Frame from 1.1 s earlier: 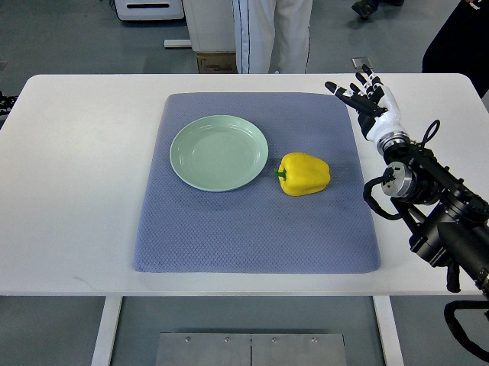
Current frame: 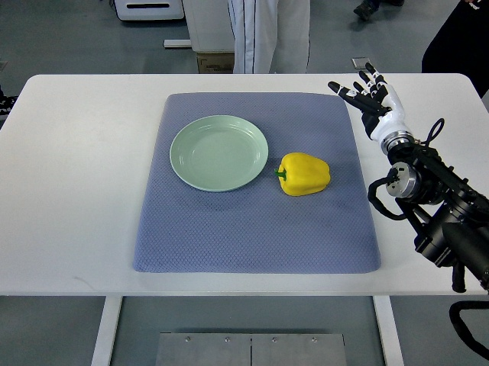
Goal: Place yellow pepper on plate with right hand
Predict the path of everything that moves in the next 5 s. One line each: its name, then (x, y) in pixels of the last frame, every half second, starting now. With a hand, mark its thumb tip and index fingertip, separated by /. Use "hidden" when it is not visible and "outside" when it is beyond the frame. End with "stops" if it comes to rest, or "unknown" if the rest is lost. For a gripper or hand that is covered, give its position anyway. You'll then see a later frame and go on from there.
yellow bell pepper: (303, 174) (303, 174) (303, 174) (303, 174) (303, 174) (303, 174) (303, 174) (303, 174) (303, 174) (303, 166) (293, 146)
right robot hand: (329, 84)/(368, 64) (335, 84)/(373, 62) (338, 79)/(377, 58) (333, 76)/(371, 52) (321, 96)/(344, 48) (305, 139)/(304, 73) (297, 178)/(280, 113) (300, 190)/(283, 131) (300, 195)/(283, 142) (302, 185)/(288, 143) (291, 163)/(282, 124)

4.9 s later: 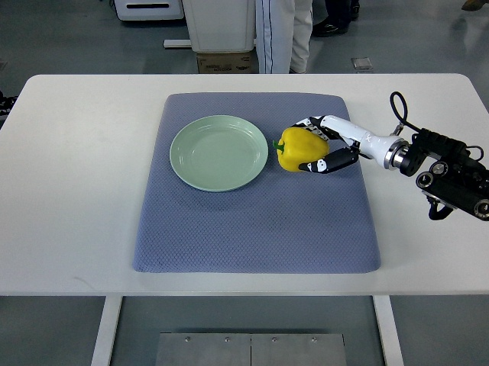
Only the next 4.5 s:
yellow bell pepper: (302, 149) (256, 135) (219, 145) (220, 154) (222, 161) (225, 163) stops
right robot hand: (300, 167)/(291, 127) (253, 154)/(244, 113) (216, 163)/(207, 122) (216, 172)/(207, 131) (219, 179)/(209, 133) (224, 183)/(212, 123) (251, 154)/(251, 91) (300, 119)/(319, 66) (346, 95)/(380, 61) (366, 88)/(404, 66)

